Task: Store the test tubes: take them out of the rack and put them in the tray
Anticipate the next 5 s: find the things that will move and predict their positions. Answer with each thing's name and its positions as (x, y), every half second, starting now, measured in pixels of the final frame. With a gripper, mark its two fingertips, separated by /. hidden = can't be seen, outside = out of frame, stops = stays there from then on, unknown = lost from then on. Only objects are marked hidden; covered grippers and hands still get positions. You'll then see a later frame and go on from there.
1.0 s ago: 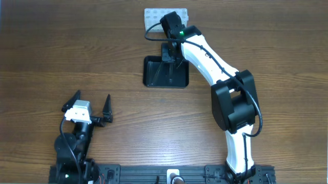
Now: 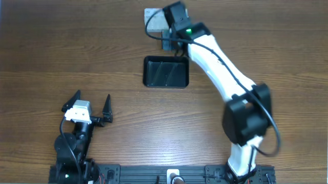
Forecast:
clear test tube: (170, 75) (177, 77) stops
right gripper: (174, 56)/(180, 57) (184, 14)/(195, 14) (181, 16)/(192, 16) (182, 18)/(189, 18) (182, 18)/(188, 18) (182, 18)/(188, 18) (196, 22)/(202, 22) (200, 46)/(206, 47) (172, 63)/(182, 65) (171, 66)/(180, 67) (171, 68)/(179, 69)

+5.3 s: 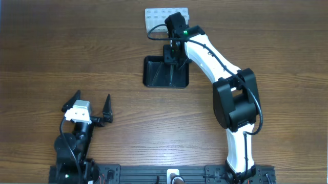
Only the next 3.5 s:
right gripper: (170, 68)/(178, 70) (191, 54)/(201, 55) (211, 40)/(224, 41) (224, 50)/(258, 51) (224, 81)/(257, 82) (225, 91)/(256, 91) (227, 91)/(258, 92) (229, 91)/(260, 94)

